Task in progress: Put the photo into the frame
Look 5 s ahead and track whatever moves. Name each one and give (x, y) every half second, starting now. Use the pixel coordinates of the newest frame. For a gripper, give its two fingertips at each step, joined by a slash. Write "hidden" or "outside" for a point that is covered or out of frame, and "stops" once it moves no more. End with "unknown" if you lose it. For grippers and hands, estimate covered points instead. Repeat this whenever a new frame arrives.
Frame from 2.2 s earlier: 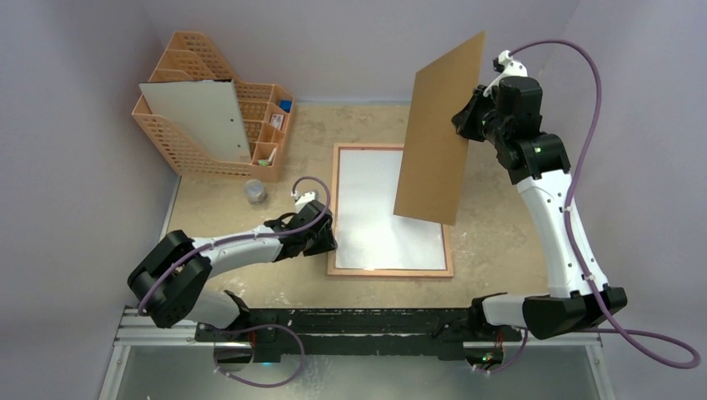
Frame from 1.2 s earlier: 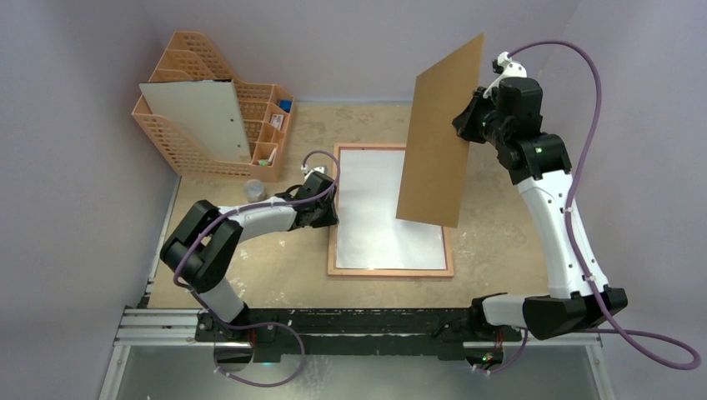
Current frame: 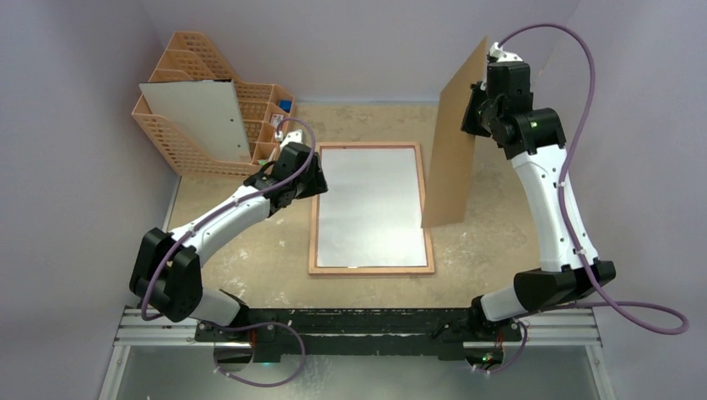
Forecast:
brown backing board: (452, 141) (452, 149) (451, 157) (444, 165) (442, 168) (442, 169) (441, 171) (439, 177) (432, 184) (400, 184) (389, 188)
robot's left gripper: (307, 187)/(325, 183) (313, 172)/(331, 169) (330, 182)/(351, 180) (378, 197)/(395, 196) (404, 206)/(419, 202) (418, 204)/(430, 200) (426, 206)/(431, 204) (417, 212)/(419, 212) (401, 212)/(403, 212) (364, 220)/(366, 219) (350, 223)/(352, 223)
robot's right gripper: (469, 120)/(469, 120) (485, 124)/(485, 124) (447, 128)/(447, 128) (424, 147)/(424, 147) (425, 146)/(425, 146) (425, 148)/(425, 148) (423, 149)/(423, 149) (398, 153)/(417, 152) (403, 124)/(427, 130) (426, 162)/(450, 173) (422, 182)/(445, 192)

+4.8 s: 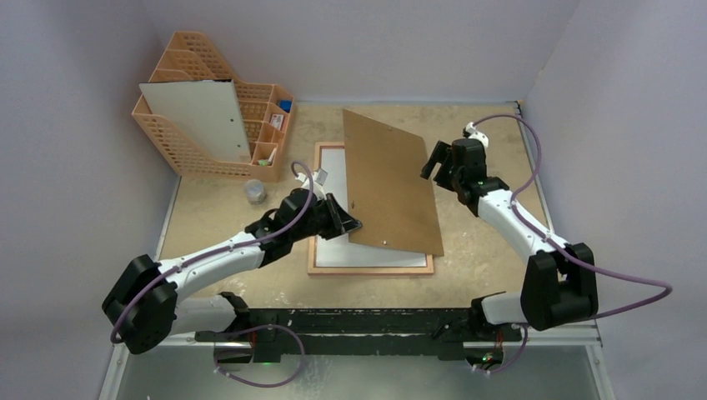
brown backing board: (390, 186) (387, 192) (386, 191) (387, 186) (385, 182) (377, 184) (376, 188) (369, 194) (363, 199) stops
robot's left gripper: (358, 223)/(359, 223) (348, 226)/(349, 225) (342, 220)/(343, 219) (340, 214)/(341, 213) (335, 221)/(337, 217) (315, 220)/(325, 209) (290, 217)/(305, 208) (290, 226)/(302, 218) (298, 222)/(306, 216) stops
robot's right gripper: (425, 169)/(449, 179) (421, 186)/(443, 197) (426, 194)/(442, 208) (422, 196)/(428, 203) (429, 184)/(429, 184) (425, 184)/(425, 184) (423, 184)/(423, 184) (415, 190)/(415, 190) (406, 194)/(406, 194) (404, 196)/(405, 198) (402, 200)/(405, 205)

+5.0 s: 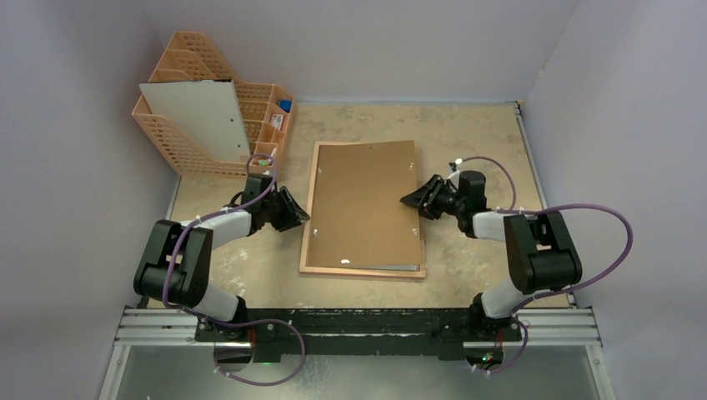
brown backing board: (363, 204) (365, 208) (365, 208) (366, 208) (373, 208) (379, 208) stops
wooden picture frame: (365, 209) (365, 209) (365, 209) (366, 208) (373, 208) (379, 208) stops
robot's left gripper: (301, 222)/(308, 217) (300, 222)/(308, 217) (296, 221)/(307, 215) (299, 222)/(308, 217) (316, 222)/(319, 221) stops
robot's right gripper: (401, 199)/(406, 205) (399, 204)/(411, 212) (409, 200)/(425, 205) (412, 199)/(423, 202) (365, 217)/(369, 218) (337, 240)/(342, 241) (326, 230)/(331, 232) (331, 229)/(336, 231) (327, 234)/(332, 236) stops

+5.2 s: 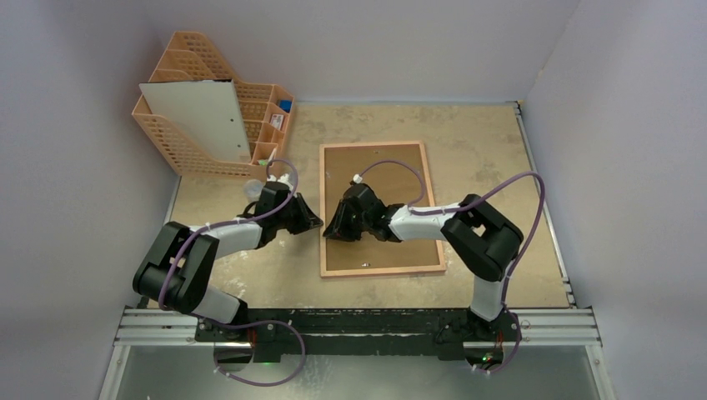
robot's left gripper: (321, 225)/(323, 224) (324, 228)/(326, 227) (325, 236)/(329, 234) (326, 236)/(329, 235) (328, 237)/(330, 236) (328, 237)/(331, 236) (328, 237)/(331, 236) (323, 238)/(332, 234) (325, 220)/(333, 216) stops
robot's right gripper: (324, 234)/(329, 236) (328, 228)/(332, 230) (334, 231)/(342, 238) (342, 242)/(345, 245) (335, 242)/(338, 244) (334, 240)/(336, 243) (338, 232)/(340, 235) (342, 210)/(347, 215) (336, 176)/(343, 179) (329, 172)/(336, 173) (326, 173)/(332, 173)

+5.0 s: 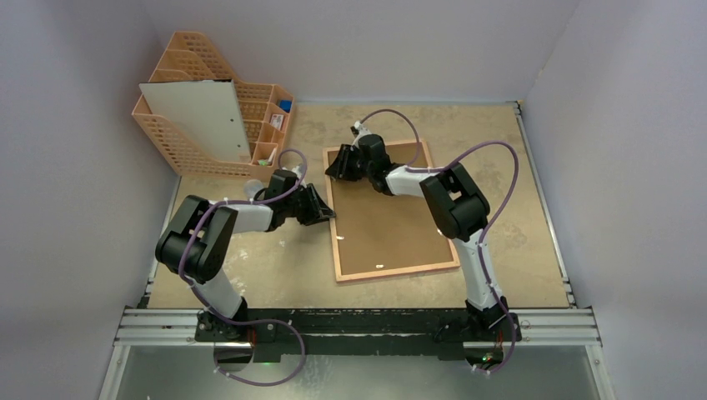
robot's right gripper: (326, 173)/(332, 174) (326, 176)/(332, 176) (324, 177)/(329, 176) (326, 174)/(332, 174) (329, 174)/(333, 174) (329, 178)/(333, 176) (327, 180)/(331, 178) (327, 182)/(331, 179) (327, 184)/(330, 180) (327, 187)/(330, 183) (341, 181)/(347, 180)

